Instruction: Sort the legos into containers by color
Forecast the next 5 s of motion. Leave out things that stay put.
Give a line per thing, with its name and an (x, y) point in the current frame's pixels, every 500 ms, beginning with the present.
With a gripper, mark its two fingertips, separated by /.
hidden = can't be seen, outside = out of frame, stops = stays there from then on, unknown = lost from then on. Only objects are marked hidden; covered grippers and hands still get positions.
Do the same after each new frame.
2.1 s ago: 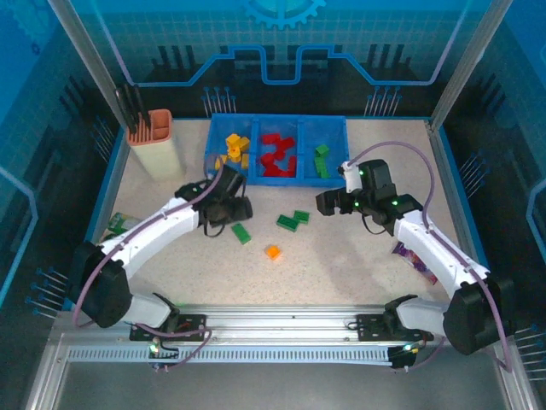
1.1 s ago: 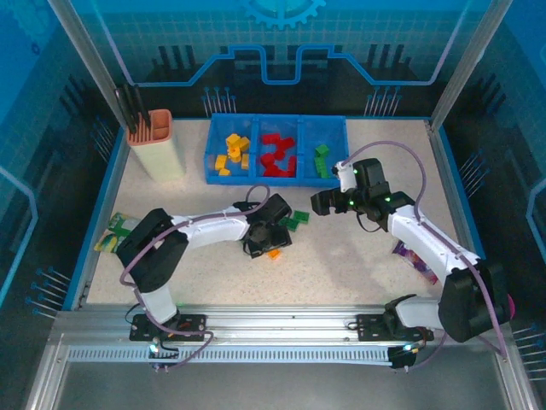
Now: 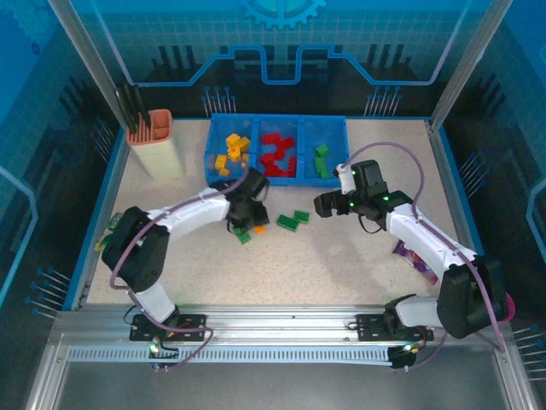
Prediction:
yellow-orange square lego brick: (258, 226) hidden (242, 144) stops
long green lego brick: (288, 223) (288, 223) (288, 223) (288, 223) (288, 223) (289, 222) (291, 217) hidden hidden (310, 159) (310, 159)
robot's left gripper: (254, 226)/(262, 223) (227, 147)/(235, 144) (232, 139)/(240, 137) (232, 140)/(243, 135) (229, 141)/(243, 135) (217, 110)/(234, 102) (182, 140)/(205, 135) (169, 163)/(196, 161) (167, 165)/(195, 163) (166, 167)/(196, 166) (167, 169)/(200, 167)
robot's right gripper: (319, 203)/(345, 195) (305, 199)/(329, 186) (270, 223)/(285, 200) (274, 229)/(284, 207) (278, 229)/(285, 212) (281, 227)/(284, 221) (289, 188)/(293, 183) (307, 133)/(314, 129) (312, 141)/(320, 137) (310, 148)/(322, 141) (292, 190)/(307, 176)

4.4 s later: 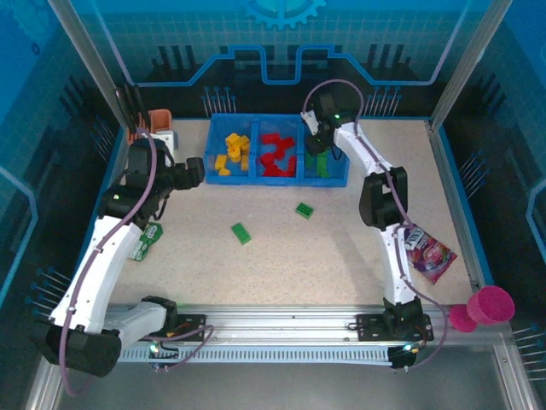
short green lego brick: (305, 210) (305, 210) (305, 210) (305, 210) hidden hidden hidden (331, 166) stops
robot's right gripper: (312, 149)/(322, 143) (294, 177)/(309, 163) (294, 208)/(308, 192) (297, 219)/(307, 205) (307, 211)/(311, 206) (320, 155)/(325, 152) (322, 162)/(330, 157) (319, 159)/(333, 151) (271, 191)/(297, 178) (233, 233)/(257, 219) (237, 239)/(252, 228)

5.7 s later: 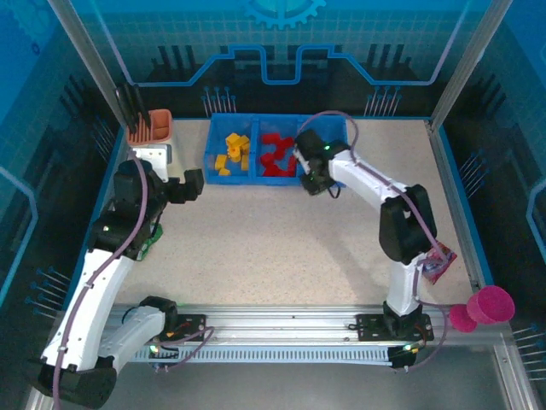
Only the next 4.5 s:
robot's left gripper: (160, 170)/(195, 171) (161, 170)/(197, 171) (164, 167)/(199, 169) (165, 162)/(200, 164) (157, 158)/(193, 157) (164, 190)/(196, 189) (180, 186)/(209, 188) stops
robot's right gripper: (313, 189)/(319, 186) (317, 153)/(323, 150) (320, 145)/(329, 140) (321, 147)/(338, 139) (322, 180)/(351, 167) (324, 217)/(352, 203) (326, 214)/(354, 200) (353, 202)/(384, 197) (356, 206)/(386, 201) (345, 196)/(372, 188)

